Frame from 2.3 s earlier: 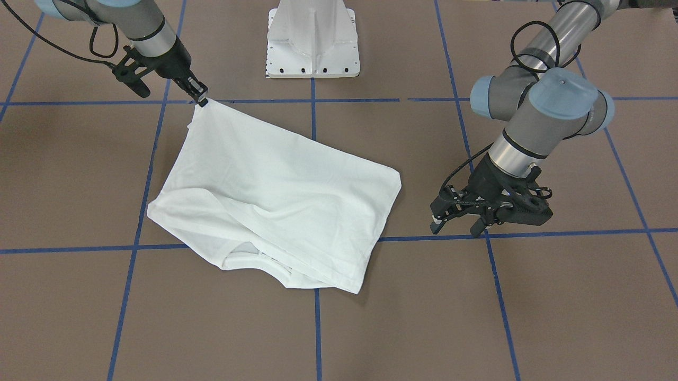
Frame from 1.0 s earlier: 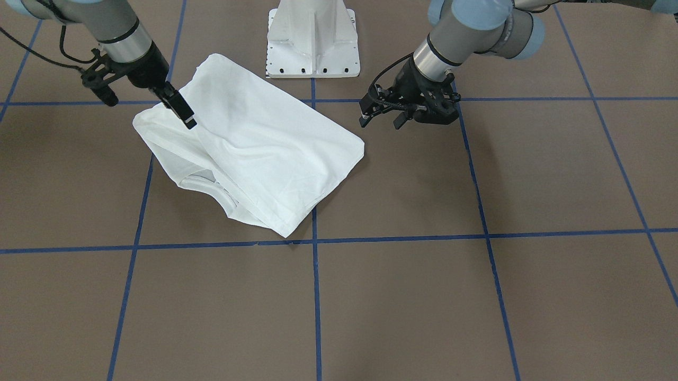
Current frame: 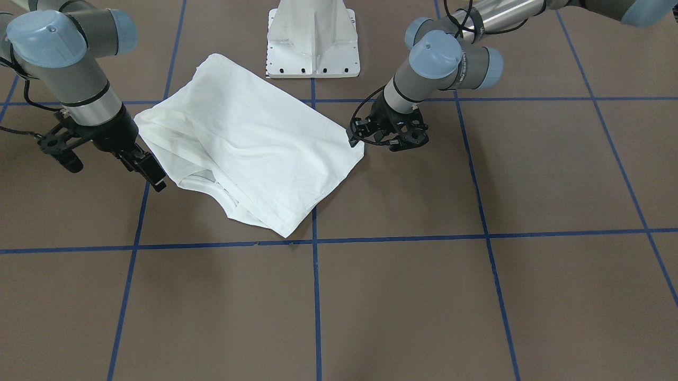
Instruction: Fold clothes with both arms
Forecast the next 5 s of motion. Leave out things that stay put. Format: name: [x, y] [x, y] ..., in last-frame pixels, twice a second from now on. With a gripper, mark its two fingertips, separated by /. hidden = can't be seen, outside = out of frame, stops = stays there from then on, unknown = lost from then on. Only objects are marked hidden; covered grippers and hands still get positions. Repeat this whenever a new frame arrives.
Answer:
white T-shirt: [250, 145] [250, 145] [252, 147] [277, 170] [302, 193] [327, 216] [338, 235] [349, 252] stops
robot's left gripper: [374, 141]/[351, 145] [367, 141]/[351, 143] [365, 141]/[352, 143] [356, 143]/[356, 143] [391, 174]/[391, 174] [421, 269]/[421, 269] [428, 334]/[426, 334] [441, 307]/[419, 306] [452, 271]/[431, 267] [465, 257]/[444, 253] [474, 250]/[454, 247]
robot's right gripper: [161, 188]/[136, 170] [161, 191]/[135, 172] [160, 193]/[134, 174] [159, 193]/[134, 174] [159, 194]/[134, 175] [169, 193]/[143, 174] [198, 185]/[171, 169] [240, 173]/[210, 161] [286, 157]/[253, 151] [302, 141]/[269, 151] [311, 135]/[288, 150]

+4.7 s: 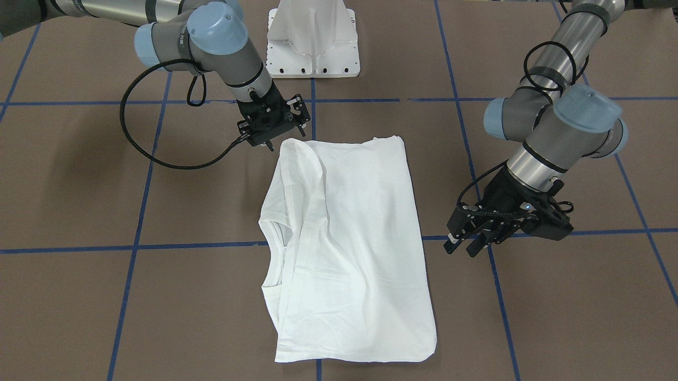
robot's right gripper: [303, 135]/[274, 148] [314, 137]/[292, 151] [310, 140]/[296, 149] [294, 141]/[294, 141] [283, 136]/[282, 136] [287, 132]/[276, 137] [302, 136]/[269, 137] [297, 152]/[270, 142] [297, 153]/[274, 142] [298, 158]/[277, 147] [297, 161]/[280, 152]

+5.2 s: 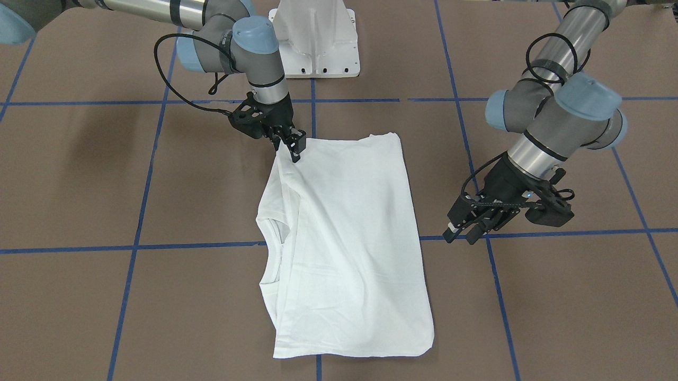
white T-shirt: [346, 249] [346, 248] [345, 247] [344, 246] [332, 230] [320, 215] [319, 213] [318, 212] [318, 212] [316, 208] [313, 198]
robot's left gripper: [467, 242]/[446, 240] [467, 241]/[446, 240] [466, 240]/[445, 239] [454, 229]/[434, 228] [405, 156]/[388, 153] [380, 120]/[362, 121] [372, 106]/[354, 110] [373, 108]/[356, 112] [376, 112]/[361, 116] [368, 115]/[368, 115] [357, 94]/[357, 94]
robot's right gripper: [296, 161]/[281, 153] [293, 158]/[286, 154] [290, 156]/[289, 155] [288, 148]/[287, 148] [278, 126]/[277, 126] [268, 118]/[267, 118] [267, 117]/[266, 116] [267, 116]/[266, 115] [268, 116]/[266, 115] [268, 115]/[267, 115] [266, 102]/[265, 101]

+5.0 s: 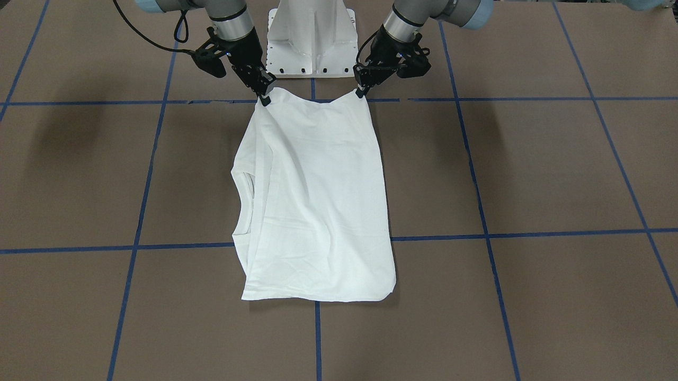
white T-shirt: [314, 200] [308, 178] [304, 171] [305, 189] [306, 208] [307, 221] stops
robot's left gripper: [358, 97]/[358, 97] [346, 61]/[345, 61] [350, 95]/[350, 95] [373, 155]/[373, 155] [376, 197]/[375, 197] [397, 249]/[386, 251] [415, 259]/[393, 262] [443, 251]/[418, 248] [514, 237]/[488, 228] [619, 225]/[588, 214] [663, 201]/[625, 189]
robot's right gripper: [267, 104]/[266, 104] [259, 77]/[258, 76] [250, 91]/[249, 90] [248, 146]/[246, 145] [248, 189]/[246, 188] [244, 270]/[233, 260] [206, 307]/[172, 286] [111, 300]/[70, 290] outside outside outside

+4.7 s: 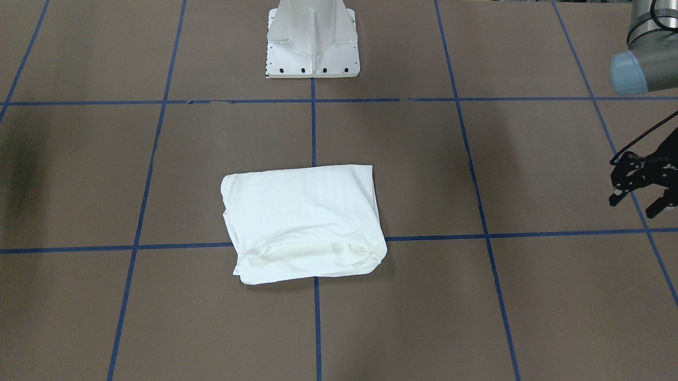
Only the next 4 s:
robot's left gripper: [647, 215]/[612, 204] [665, 194]/[619, 179] [666, 184]/[620, 169] outside/[660, 163] outside outside stops

